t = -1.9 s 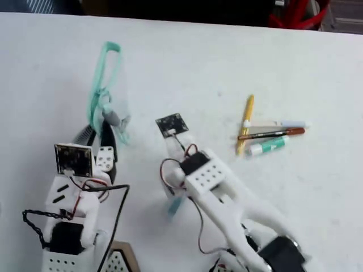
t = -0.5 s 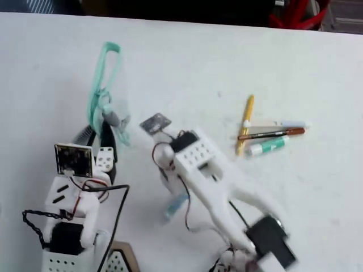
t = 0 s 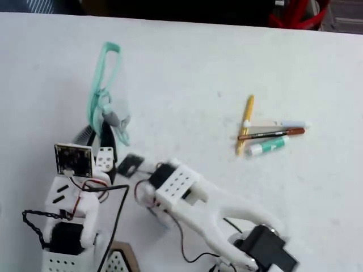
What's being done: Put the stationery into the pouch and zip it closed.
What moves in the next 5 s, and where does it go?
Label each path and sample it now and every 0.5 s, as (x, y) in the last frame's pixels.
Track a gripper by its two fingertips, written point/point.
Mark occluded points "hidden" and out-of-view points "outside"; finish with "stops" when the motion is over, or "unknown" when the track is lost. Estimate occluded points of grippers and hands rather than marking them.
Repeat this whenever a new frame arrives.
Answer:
translucent pouch with teal zipper: (108, 95) (108, 95) (108, 95) (124, 94) (140, 94) (168, 99) (175, 101) stops
light blue rectangular eraser: (161, 216) (155, 214) hidden hidden (233, 117) (244, 75) (218, 55) (188, 45) hidden hidden hidden
left gripper: (94, 124)/(105, 120) (94, 124)/(105, 120) (94, 124)/(105, 120) (107, 123)/(118, 121) (119, 122)/(132, 121) (145, 120)/(157, 122) (153, 120)/(164, 122) stops
right gripper: (157, 215)/(170, 203) (153, 218)/(162, 208) (153, 217)/(159, 211) (187, 172)/(196, 168) (220, 127)/(233, 124) (232, 71)/(253, 73) (206, 50)/(226, 52) (179, 45)/(197, 45) (179, 64)/(204, 60) (201, 81)/(230, 77) (256, 96)/(282, 96)

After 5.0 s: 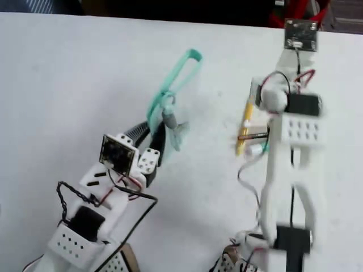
yellow pen: (245, 125) (245, 125) (244, 126) (254, 91) (225, 57) (199, 34) (195, 49) (194, 61) (189, 52) (176, 93) (174, 113)
left gripper: (152, 120)/(163, 121) (152, 120)/(163, 121) (152, 120)/(163, 121) (154, 122)/(170, 132) stops
right gripper: (256, 96)/(282, 96) (243, 105)/(264, 104) (242, 111)/(255, 110) (253, 69)/(263, 68) (227, 30)/(239, 29) (203, 4)/(217, 4) (196, 23)/(211, 21) (192, 41)/(207, 38) (188, 34)/(201, 31) (174, 75)/(185, 72) (191, 78)/(224, 66)

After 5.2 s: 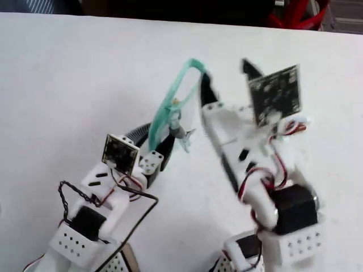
brown marker: (273, 135) (273, 135) (273, 135) (273, 139) (274, 144) stops
green and white glue stick: (269, 146) (269, 146) (269, 146) hidden (270, 153) hidden hidden hidden hidden (270, 153) (270, 154)
right gripper: (205, 73)/(244, 59) (238, 109)/(258, 93) (262, 128)/(268, 114) (269, 117)/(272, 108) (256, 100)/(264, 92) (221, 87)/(235, 77) (186, 74)/(207, 62) (167, 68)/(194, 53) (208, 76)/(246, 55) (270, 110)/(303, 86) (272, 149)/(284, 131)

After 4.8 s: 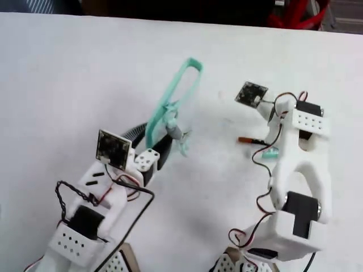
brown marker: (274, 144) (274, 143) (274, 142) hidden (217, 40) (199, 56) (185, 69) hidden hidden hidden hidden
green and white glue stick: (270, 153) (269, 155) (268, 157) (267, 156) hidden hidden (268, 155) (268, 155) (268, 155) (268, 162) (269, 186)
right gripper: (274, 144)/(289, 128) (272, 148)/(280, 134) (270, 138)/(273, 130) (255, 92)/(264, 86) (207, 30)/(221, 27) (190, 43)/(203, 39) (186, 60)/(202, 52) (237, 91)/(269, 70) (270, 126)/(301, 101) (275, 158)/(286, 138) (275, 165)/(283, 142)

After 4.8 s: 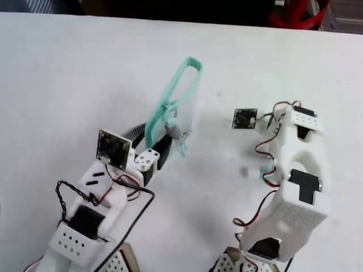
translucent pouch with teal zipper: (174, 106) (174, 106) (174, 106) (174, 106) (171, 106) (170, 107) (170, 107) (170, 107) (168, 108) stops
green and white glue stick: (268, 173) (270, 205) (271, 213) hidden hidden hidden hidden (186, 35) (186, 54) hidden hidden
right gripper: (276, 166)/(282, 143) (275, 162)/(284, 140) (272, 207)/(279, 183) (267, 222)/(272, 204) (263, 213)/(266, 200) (243, 173)/(249, 163) (212, 115)/(225, 108) (181, 56)/(201, 53) (175, 61)/(196, 57) (172, 82)/(197, 72) (171, 113)/(199, 94)

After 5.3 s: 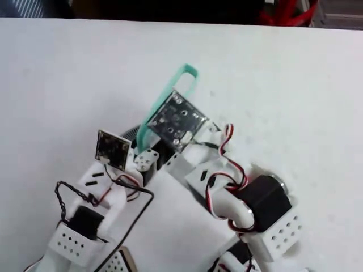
translucent pouch with teal zipper: (168, 110) (165, 110) (163, 110) (160, 110) (158, 111) (157, 111) (156, 111) (155, 110) (153, 110) (158, 110) (159, 110)
left gripper: (147, 123)/(168, 134) (143, 120)/(164, 127) (139, 117)/(160, 119) (137, 118)/(156, 116) (136, 123)/(154, 120) (136, 124)/(154, 121) (135, 123)/(153, 120) (134, 123)/(152, 120) (132, 123)/(150, 120) (137, 123)/(154, 121) (138, 124)/(155, 121)
right gripper: (157, 138)/(184, 114) (163, 130)/(185, 112) (169, 122)/(185, 110) (176, 103)/(186, 97) (183, 70)/(190, 67) (163, 105)/(189, 88) (147, 124)/(183, 98) (140, 121)/(174, 94) (146, 109)/(155, 100) (169, 80)/(177, 74) (189, 61)/(196, 57)

